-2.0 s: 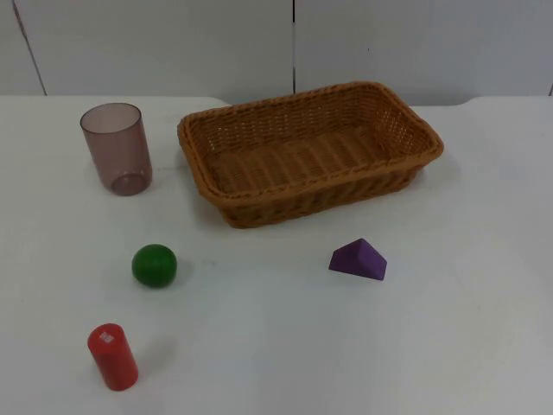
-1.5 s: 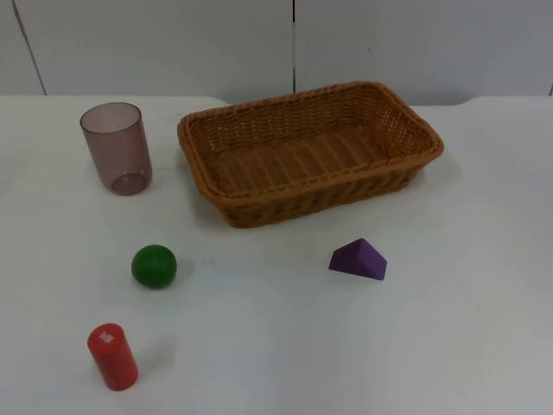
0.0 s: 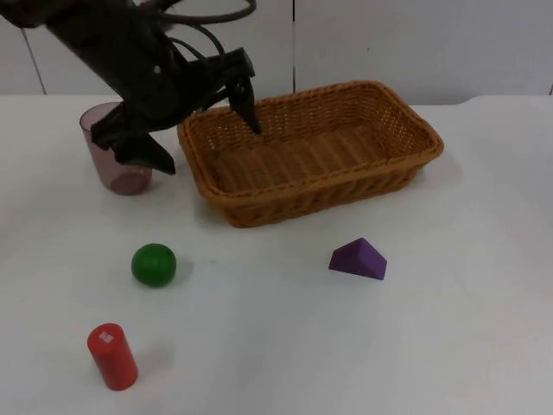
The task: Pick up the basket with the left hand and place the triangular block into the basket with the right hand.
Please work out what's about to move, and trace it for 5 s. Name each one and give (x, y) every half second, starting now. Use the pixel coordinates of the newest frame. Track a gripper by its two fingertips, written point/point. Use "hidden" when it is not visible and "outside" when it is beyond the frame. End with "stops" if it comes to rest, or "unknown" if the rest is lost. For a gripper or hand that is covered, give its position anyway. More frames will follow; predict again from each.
brown wicker basket: (309, 153) (309, 153) (309, 153) (312, 151) (320, 151) (307, 122) (266, 39) (216, 15) (163, 6) (151, 4) (164, 7)
robot's left gripper: (181, 164)/(247, 132) (159, 178)/(223, 149) (180, 177)/(244, 156) (192, 193)/(234, 180) (215, 185)/(224, 181) (210, 136)/(219, 133) (146, 57)/(156, 52) (24, 15)/(36, 9) outside outside (45, 13)/(55, 6)
robot's right gripper: outside outside outside outside outside outside outside outside (505, 94)/(551, 51) (384, 253)/(415, 198) (338, 269)/(359, 220)

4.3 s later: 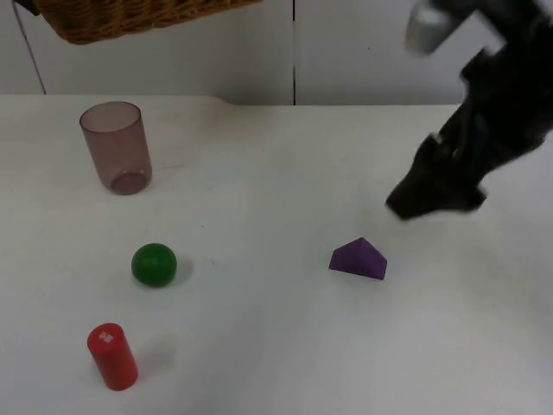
brown wicker basket: (144, 3) (160, 6) (169, 8) (169, 8) (169, 8) (181, 8) (276, 6) (365, 15) (364, 18) (363, 20) (360, 55)
purple triangular block: (359, 260) (359, 260) (359, 260) (359, 261) (359, 261) (394, 128) hidden hidden hidden (415, 17) (412, 56)
robot's left gripper: outside (34, 6)/outside (46, 13)/(56, 6) (46, 9)/(56, 3) (46, 12)/(56, 6) (52, 17)/(62, 10) (141, 23)/(152, 17) (212, 33)/(223, 27) (211, 37)/(222, 31) (210, 37)/(222, 31) (207, 62)/(219, 58)
robot's right gripper: (405, 204)/(442, 154) (358, 265)/(382, 211) (346, 285)/(364, 236) (361, 294)/(374, 248) (362, 277)/(371, 261) (400, 131)/(416, 117) outside outside (419, 2)/outside (366, 1)/outside outside

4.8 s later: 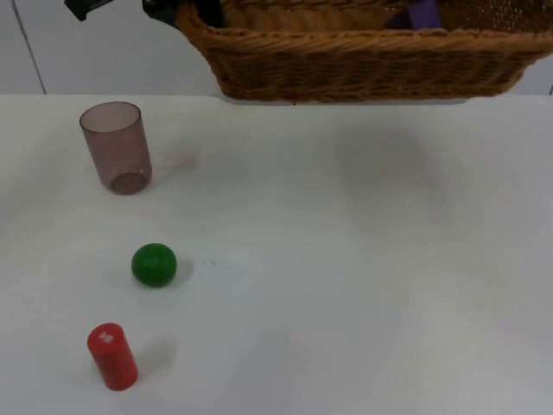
brown wicker basket: (362, 23) (358, 102) (391, 146) (368, 161) (353, 175) (351, 190) (349, 202) stops
purple triangular block: (416, 19) (406, 112) (438, 152) (409, 166) (392, 180) (391, 197) (390, 210) stops
robot's left gripper: (210, 37)/(222, 32) (209, 109)/(220, 106) (255, 169)/(265, 165) (234, 200)/(243, 197) (230, 205)/(238, 202) (229, 216)/(237, 213) (208, 230)/(265, 206) (170, 163)/(240, 142) outside outside outside

